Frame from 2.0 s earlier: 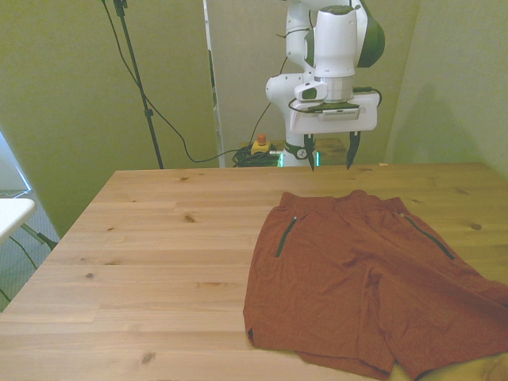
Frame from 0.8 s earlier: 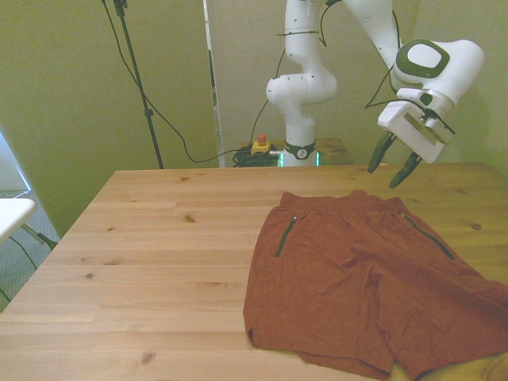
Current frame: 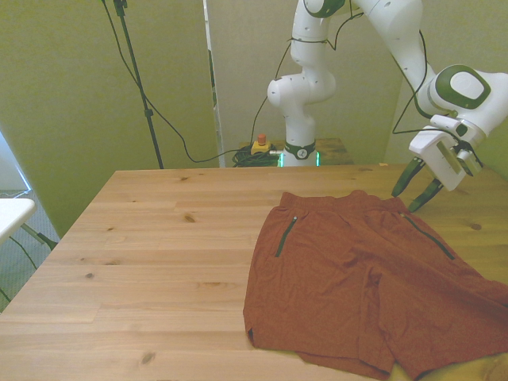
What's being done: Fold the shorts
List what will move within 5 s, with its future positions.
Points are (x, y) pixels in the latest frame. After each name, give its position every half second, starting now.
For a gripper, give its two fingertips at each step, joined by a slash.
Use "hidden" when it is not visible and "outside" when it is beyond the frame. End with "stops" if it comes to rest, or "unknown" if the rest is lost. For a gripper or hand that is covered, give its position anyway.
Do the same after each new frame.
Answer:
rust-red shorts: (365, 289) (364, 289) (364, 289) (364, 289) (365, 288) (367, 283) (366, 275) (352, 275) (347, 276) stops
gripper: (395, 194)/(410, 208) (380, 194)/(393, 210) (383, 198)/(394, 211) (385, 204)/(390, 210) (389, 207)/(389, 207) (398, 178)/(398, 178) (379, 162)/(379, 162) (326, 150)/(326, 150) (289, 181)/(289, 181) (286, 194)/(292, 194) (283, 175)/(300, 179)

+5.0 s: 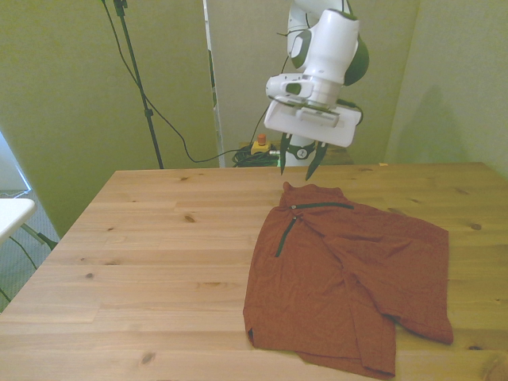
rust-red shorts: (345, 277) (345, 277) (345, 277) (345, 277) (345, 277) (345, 277) (345, 278) (345, 278) (344, 277) (344, 276) (335, 280)
gripper: (283, 175)/(300, 179) (355, 186)/(382, 196) (408, 219)/(431, 224) (426, 218)/(445, 223) (411, 221)/(433, 227) (401, 224)/(423, 231) (410, 231)/(425, 236) (420, 237)/(425, 239) (424, 237)/(424, 237) (404, 217)/(404, 217) (362, 210)/(362, 210)

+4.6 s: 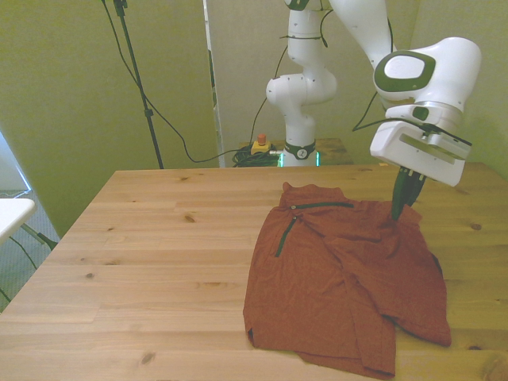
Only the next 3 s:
rust-red shorts: (344, 276) (333, 281) (322, 285) (315, 288) stops
gripper: (395, 217)/(395, 217) (351, 210)/(351, 210) (305, 218)/(305, 218) (267, 231)/(267, 231) (251, 231)/(254, 232) (292, 207)/(313, 211) (339, 158)/(369, 156)

